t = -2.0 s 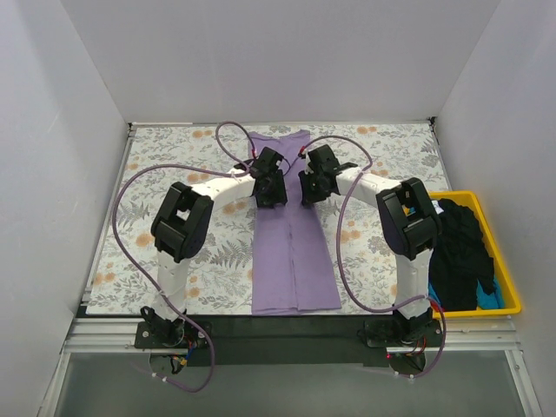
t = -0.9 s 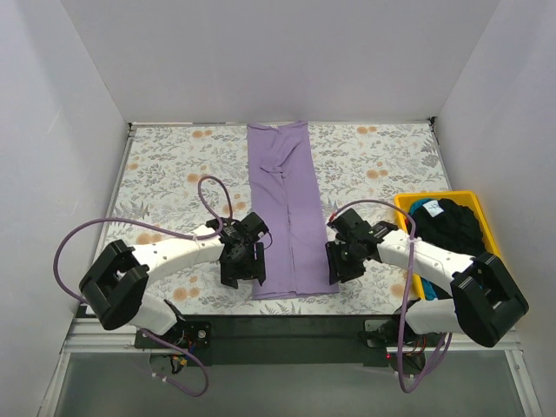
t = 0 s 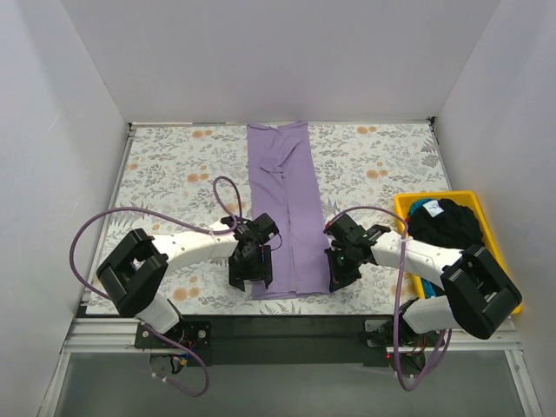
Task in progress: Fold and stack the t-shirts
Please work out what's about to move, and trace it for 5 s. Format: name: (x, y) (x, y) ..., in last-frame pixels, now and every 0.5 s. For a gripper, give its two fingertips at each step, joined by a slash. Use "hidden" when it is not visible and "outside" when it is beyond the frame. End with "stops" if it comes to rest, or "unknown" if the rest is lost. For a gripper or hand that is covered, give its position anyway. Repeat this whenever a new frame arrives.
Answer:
purple t-shirt: (288, 215) (287, 219) (285, 216) (283, 203) (281, 191) (280, 188) stops
robot's left gripper: (245, 290)/(266, 287) (254, 294)/(256, 294) (249, 307)/(251, 307) (248, 230)/(250, 229) (245, 203)/(247, 202) (245, 198)/(247, 197) (245, 194)/(247, 193) (239, 192)/(253, 188) (271, 205)/(273, 204) (272, 227)/(274, 227) (269, 224)/(272, 224)
robot's right gripper: (331, 290)/(331, 290) (331, 290)/(331, 290) (338, 296)/(338, 296) (322, 226)/(322, 226) (317, 196)/(317, 196) (317, 188)/(317, 188) (314, 184)/(314, 184) (310, 183)/(316, 182) (295, 189)/(295, 189) (290, 194)/(290, 194) (301, 160)/(303, 160)

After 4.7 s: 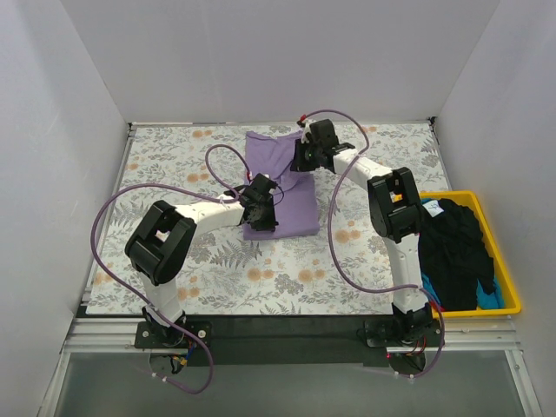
purple t-shirt: (280, 187) (280, 187) (280, 187) (280, 187) (280, 187) (280, 187) (280, 187) (280, 187) (280, 187) (282, 194) (285, 205)
robot's left gripper: (273, 229)/(275, 228) (257, 213)/(260, 213) (251, 201)/(253, 201) (251, 204)/(253, 203) (251, 195)/(253, 194) (241, 157)/(249, 154) (236, 192)/(249, 187) (235, 221)/(250, 215) (245, 213)/(254, 209) (253, 226)/(257, 225) (244, 254)/(253, 250)
robot's right gripper: (291, 169)/(292, 169) (299, 179)/(301, 179) (298, 223)/(298, 223) (299, 231)/(299, 231) (299, 231)/(299, 231) (299, 231)/(299, 231) (291, 199)/(291, 199) (285, 176)/(285, 176) (304, 177)/(304, 177) (308, 229)/(308, 229) (317, 249)/(317, 249)

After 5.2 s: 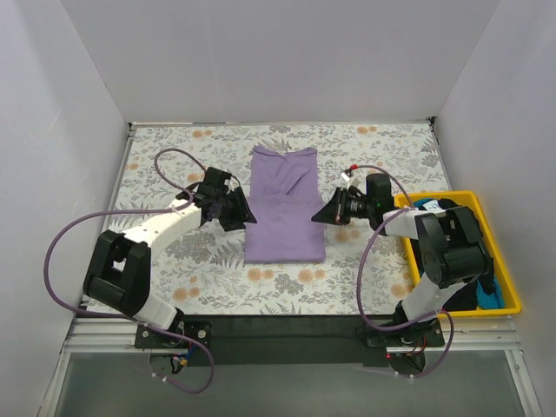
robot's left gripper: (245, 227)/(256, 221) (252, 202)/(258, 198) (242, 205)/(253, 199) (223, 237)/(239, 229) (226, 247)/(246, 238) (236, 252)/(256, 244) (237, 256)/(258, 250) (238, 258)/(254, 255) (246, 259)/(254, 258) (252, 259)/(254, 259) (254, 262)/(256, 262)
robot's right gripper: (312, 218)/(312, 218) (307, 199)/(308, 200) (306, 197)/(307, 197) (274, 256)/(274, 255) (281, 259)/(282, 259) (305, 263)/(305, 263) (320, 246)/(328, 245) (333, 256)/(345, 255) (327, 261)/(340, 259) (314, 258)/(328, 256) (314, 260)/(326, 257)

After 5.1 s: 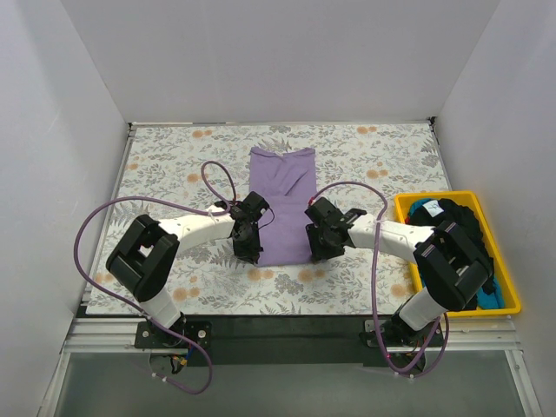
purple t-shirt: (283, 208) (286, 217) (289, 226) (290, 230) (289, 225) (288, 220) (288, 216) (285, 215) (284, 212) stops
robot's left gripper: (254, 263)/(257, 263) (252, 269)/(255, 269) (252, 299)/(255, 299) (251, 254)/(254, 253) (249, 230)/(252, 229) (248, 208)/(250, 207) (247, 206)/(249, 205) (244, 202)/(249, 200) (241, 193)/(252, 188) (251, 198)/(254, 197) (249, 192)/(255, 186)
robot's right gripper: (315, 260)/(326, 257) (322, 263)/(322, 263) (338, 285)/(338, 285) (334, 235)/(334, 235) (326, 204)/(326, 204) (321, 185)/(321, 185) (315, 185)/(315, 185) (315, 189)/(318, 188) (309, 177)/(316, 176) (294, 189)/(299, 189) (302, 179)/(306, 181)

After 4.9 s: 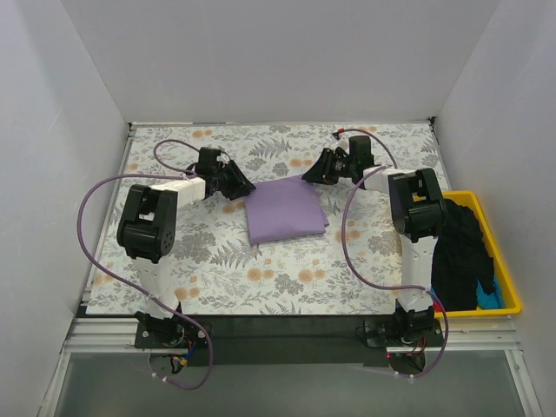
purple t-shirt: (285, 210) (284, 209) (280, 211) (280, 211) (280, 211) (281, 213) (281, 212) (281, 212) (280, 212) (278, 212) (300, 202)
robot's left gripper: (249, 192)/(255, 187) (268, 228)/(270, 226) (250, 238)/(256, 233) (220, 226)/(239, 216) (217, 228)/(235, 219) (245, 180)/(253, 175) (243, 185)/(251, 179) (240, 178)/(262, 174) (213, 212)/(236, 208) (208, 205)/(231, 201) (206, 205)/(230, 201)
robot's right gripper: (302, 177)/(305, 179) (297, 211)/(299, 212) (304, 219)/(306, 220) (254, 226)/(257, 228) (257, 223)/(260, 225) (290, 173)/(293, 176) (300, 179)/(303, 182) (316, 178)/(329, 179) (308, 222)/(323, 221) (301, 223)/(308, 222) (327, 204)/(327, 204)

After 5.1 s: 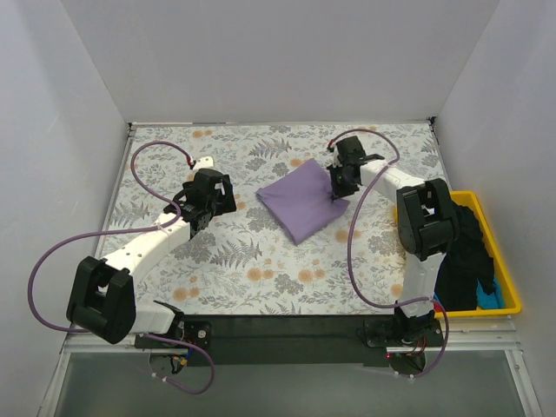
purple t-shirt: (303, 201) (362, 176) (400, 165) (411, 165) (411, 165) (413, 163) (417, 160) stops
robot's left gripper: (206, 205)/(229, 200) (204, 210)/(228, 206) (207, 220)/(230, 217) (208, 220)/(231, 216) (209, 220)/(232, 216) (210, 219)/(232, 216) (210, 219)/(232, 216) (209, 213)/(232, 208) (167, 193)/(198, 179) (147, 225)/(177, 207) (149, 223)/(180, 208)
robot's right gripper: (336, 197)/(336, 197) (394, 166)/(394, 166) (446, 165)/(446, 165) (437, 174)/(447, 175) (410, 149)/(423, 151) (389, 176)/(400, 179) (392, 167)/(403, 168) (398, 143)/(420, 147) (405, 185)/(440, 188) (407, 217)/(441, 222) (402, 216)/(437, 219)

